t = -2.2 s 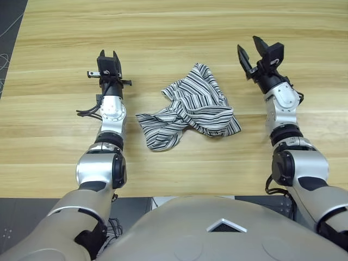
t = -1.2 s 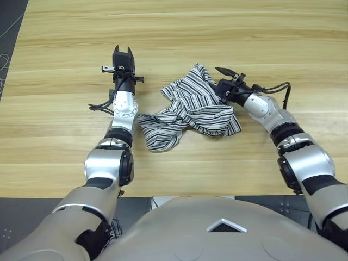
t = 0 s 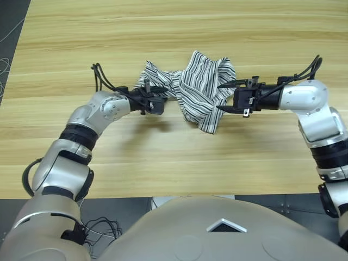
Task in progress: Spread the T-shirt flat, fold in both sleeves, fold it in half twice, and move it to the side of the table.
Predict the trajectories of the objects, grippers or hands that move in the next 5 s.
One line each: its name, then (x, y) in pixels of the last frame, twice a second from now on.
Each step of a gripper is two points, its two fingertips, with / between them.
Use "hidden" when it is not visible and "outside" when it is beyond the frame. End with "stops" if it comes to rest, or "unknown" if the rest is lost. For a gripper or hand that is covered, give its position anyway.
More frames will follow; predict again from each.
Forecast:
black and white striped T-shirt: (194, 89) (181, 90) (181, 90) (180, 93) (180, 99) (184, 104) (208, 96) (233, 89) (257, 81) stops
left gripper: (168, 89)/(167, 98) (156, 91)/(156, 100) (159, 93)/(159, 102) (162, 95)/(162, 104) (165, 97)/(164, 105) (164, 97)/(164, 106) (170, 102)/(170, 111) (175, 107)/(175, 115) (181, 111)/(181, 120) stops
right gripper: (216, 107)/(217, 87) (182, 86)/(189, 69) (177, 102)/(183, 88) (181, 110)/(185, 100) (187, 114)/(190, 110) (209, 116)/(213, 111) outside outside outside outside (224, 122)/(232, 106)

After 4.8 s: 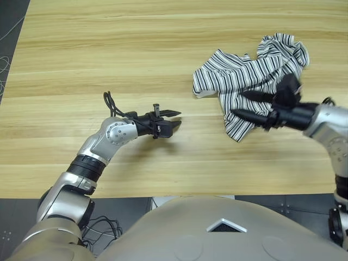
black and white striped T-shirt: (257, 81) (257, 81) (257, 81) (256, 82) (254, 81) (255, 77) (254, 65) (257, 55) stops
left gripper: (182, 113)/(182, 122) (181, 114)/(181, 122) (181, 114)/(181, 122) (181, 114)/(181, 123) (181, 115)/(181, 124) (181, 114)/(181, 123) (185, 105)/(186, 114) (187, 80)/(189, 90) (188, 68)/(191, 77) (192, 67)/(195, 77) (194, 69)/(196, 76)
right gripper: (231, 111)/(240, 94) (213, 138)/(221, 125) (218, 131)/(227, 117) (221, 130)/(229, 116) (220, 126)/(226, 115) (228, 112)/(232, 106) (250, 57)/(253, 53) (270, 15)/(274, 9) (275, 11)/(279, 5) (274, 15)/(278, 10) (273, 18)/(278, 12)

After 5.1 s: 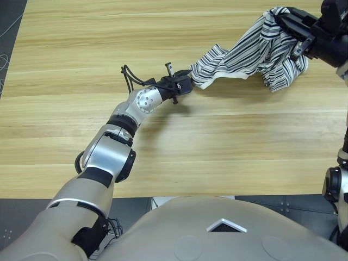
black and white striped T-shirt: (258, 54) (257, 54) (240, 32) (216, 13) (200, 19) (196, 36) (194, 103) (193, 118) (192, 120) (192, 119) (190, 116)
left gripper: (194, 70)/(196, 76) (189, 60)/(190, 63) outside outside outside outside (135, 164)/(135, 168) (135, 166)/(133, 172) (136, 180)/(132, 191) (144, 179)/(140, 190) (146, 154)/(143, 165)
right gripper: (273, 17)/(278, 12) (271, 19)/(276, 14) outside outside outside (262, 19)/(265, 14) (255, 110)/(258, 106) (252, 138)/(253, 129) (242, 122)/(241, 108) (218, 93)/(220, 78) (218, 83)/(219, 66)

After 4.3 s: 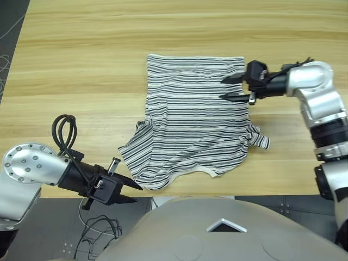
black and white striped T-shirt: (192, 120) (191, 117) (190, 114) (189, 111) (189, 111) (189, 111) (189, 111) (189, 111) (188, 111) (188, 111) (191, 110)
left gripper: (143, 189)/(138, 201) (145, 164)/(142, 175) (147, 139)/(146, 149) (149, 114)/(150, 123) (128, 74)/(133, 86) (108, 110)/(119, 126) (123, 128)/(132, 140) (126, 131)/(131, 139) (126, 133)/(129, 135) (124, 129)/(127, 132) (150, 129)/(153, 132)
right gripper: (219, 97)/(220, 82) (218, 87)/(220, 71) (217, 77)/(219, 60) (217, 67)/(219, 48) (226, 65)/(231, 45) (231, 73)/(236, 54) (232, 74)/(238, 55) (232, 75)/(237, 57) (232, 75)/(237, 57) (230, 77)/(236, 59) (227, 81)/(231, 64)

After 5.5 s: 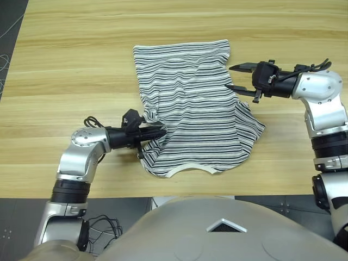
left gripper: (164, 128)/(167, 132) (173, 134)/(177, 138) (157, 127)/(161, 133) (141, 120)/(146, 128) (136, 128)/(141, 136) (144, 140)/(148, 149) (156, 147)/(159, 156) (154, 133)/(157, 144) (147, 114)/(152, 128) (133, 104)/(140, 115) (125, 98)/(133, 107)
right gripper: (225, 85)/(229, 69) (223, 86)/(227, 69) (236, 76)/(241, 60) (248, 67)/(255, 50) (255, 61)/(263, 44) (253, 64)/(261, 48) (250, 67)/(258, 51) (254, 87)/(260, 73) (259, 112)/(263, 99) (254, 125)/(257, 112) (254, 128)/(255, 119)

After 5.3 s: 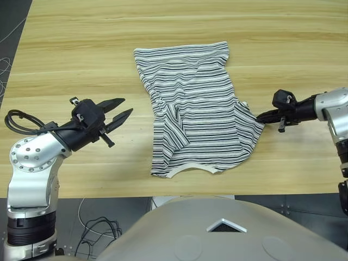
left gripper: (125, 99)/(133, 109) (127, 100)/(134, 109) (128, 100)/(136, 110) (131, 102)/(138, 112) (134, 105)/(140, 115) (135, 112)/(141, 122) (136, 119)/(141, 130) (147, 153)/(144, 166) (157, 163)/(153, 173) (167, 167)/(164, 173) (173, 169)/(171, 172)
right gripper: (257, 121)/(257, 118) (252, 118)/(252, 115) (245, 116)/(245, 113) (229, 118)/(230, 115) (219, 120)/(221, 116) (237, 124)/(238, 117) (255, 127)/(255, 117) (243, 159)/(238, 146) (236, 163)/(231, 152) (231, 160)/(227, 154) (228, 158)/(225, 155)

